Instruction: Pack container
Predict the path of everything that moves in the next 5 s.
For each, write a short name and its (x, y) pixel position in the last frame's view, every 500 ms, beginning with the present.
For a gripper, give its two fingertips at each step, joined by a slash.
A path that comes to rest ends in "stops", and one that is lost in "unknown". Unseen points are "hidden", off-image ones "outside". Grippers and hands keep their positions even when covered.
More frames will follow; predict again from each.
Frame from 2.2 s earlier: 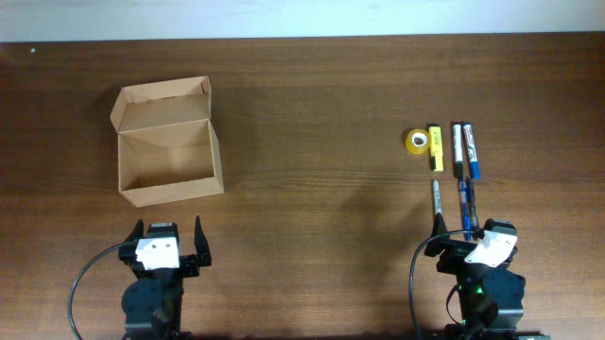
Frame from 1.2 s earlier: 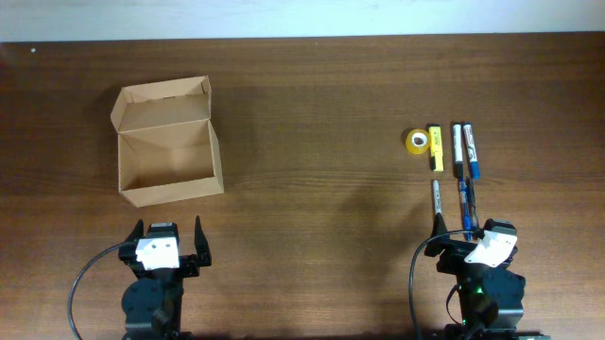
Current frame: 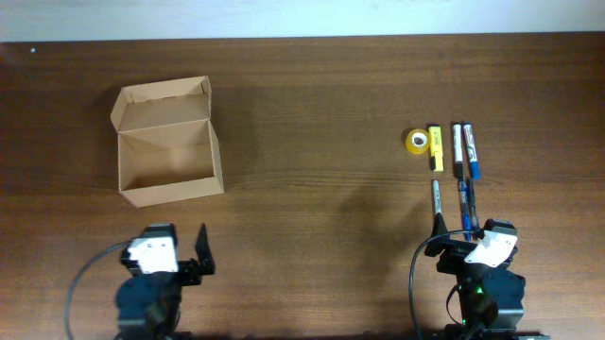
open cardboard box: (167, 143) (167, 143) (167, 143) (167, 143) (167, 143) (172, 147) (217, 81) (301, 94) (328, 107) (332, 115) (331, 124)
robot's left gripper: (148, 228)/(200, 224) (126, 177)/(185, 171) (182, 151)/(226, 142) (189, 124)/(233, 115) (204, 143)/(234, 135) (222, 145)/(222, 145) (267, 77)/(268, 77) (363, 111)/(364, 111) (380, 135)/(380, 135) (376, 135)/(376, 135) (363, 131)/(380, 132)

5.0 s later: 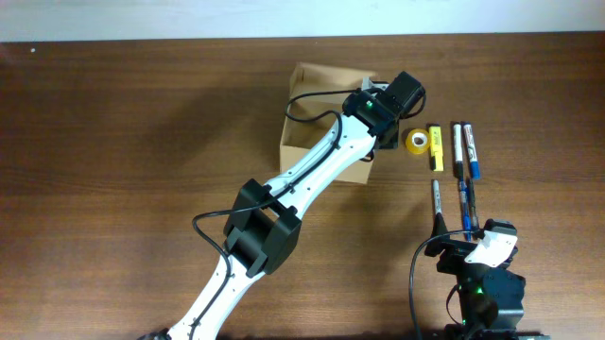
robot's left gripper: (363, 131)/(380, 132) (361, 88)/(384, 91) (223, 53)/(249, 50) (52, 37)/(98, 22) outside/(29, 32) stops
robot's right gripper: (440, 215)/(487, 224) (440, 215)/(487, 224) (440, 215)/(487, 224) (440, 215)/(487, 224) (430, 217)/(474, 224) (434, 221)/(480, 232) (412, 189)/(455, 201) (405, 163)/(432, 172) (407, 124)/(437, 133) (402, 122)/(429, 129) (397, 129)/(423, 135)

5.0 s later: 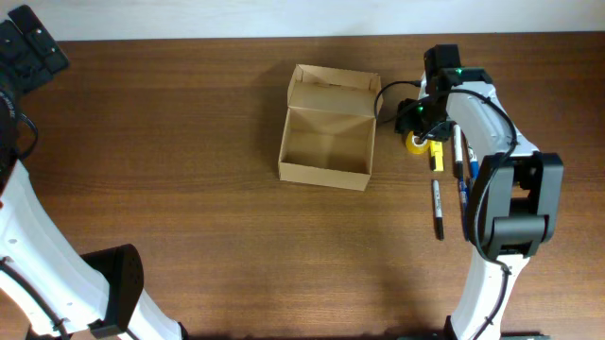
yellow tape roll: (417, 142) (417, 142) (419, 144) (424, 147) (426, 148) (427, 149) (428, 150) (432, 125) (396, 97) (351, 109) (329, 137)
robot's right gripper: (397, 129)/(423, 135) (395, 135)/(420, 140) (395, 139)/(417, 143) (400, 143)/(421, 147) (400, 144)/(424, 148) (414, 146)/(426, 149) (420, 147)/(421, 148) (426, 118)/(426, 118) (387, 89)/(388, 89) (313, 110)/(313, 110) (319, 140)/(319, 140)

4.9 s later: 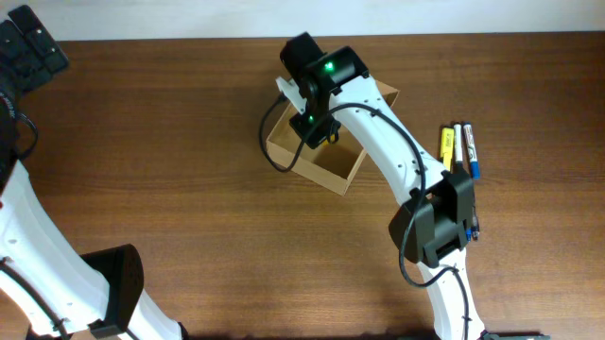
yellow tape roll: (327, 133) (334, 146) (332, 152) stops
robot's right gripper: (315, 134)/(315, 134) (322, 151)/(331, 144) (320, 129)/(337, 117) (459, 62)/(490, 58) (441, 144)/(468, 146) (433, 133)/(460, 140) (428, 152)/(454, 158) (430, 161)/(452, 165) (431, 165)/(450, 169) (440, 168)/(447, 170) (444, 172)/(446, 172)

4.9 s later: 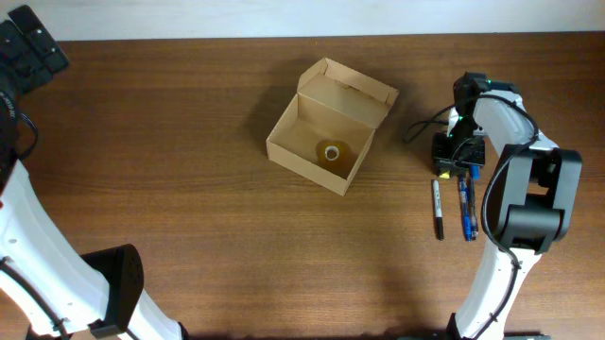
yellow highlighter: (446, 155) (456, 104) (355, 76) (320, 108) (320, 146) hidden hidden hidden hidden hidden hidden
robot's right gripper: (444, 173)/(445, 174) (448, 117)/(450, 117) (355, 97)/(357, 97) (333, 124)/(335, 123) (336, 160)/(338, 159) (328, 159)/(342, 144) (381, 95)/(407, 80) (475, 105)/(511, 105) (446, 143)/(475, 143) (442, 151)/(467, 151) (445, 154)/(459, 154)

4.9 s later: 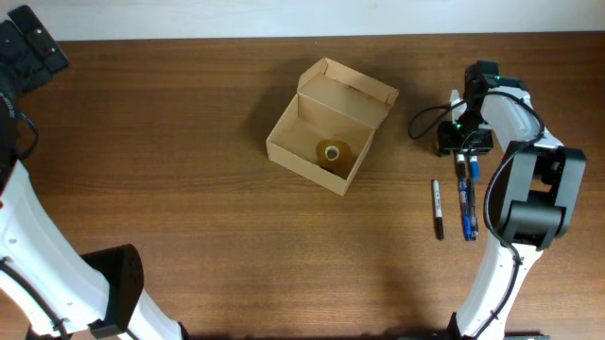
white marker with black cap: (459, 152) (455, 147) (463, 88) (379, 70) (339, 118) (322, 129) (318, 146) (313, 151) (309, 155) stops
robot's right gripper: (442, 154)/(462, 154) (452, 157)/(453, 157) (464, 86)/(464, 86) (363, 69)/(364, 69) (339, 128)/(339, 128) (321, 131)/(321, 131) (320, 147)/(320, 147) (317, 153)/(326, 141) (370, 72)/(391, 57) (482, 104)/(507, 104) (458, 145)/(480, 144)

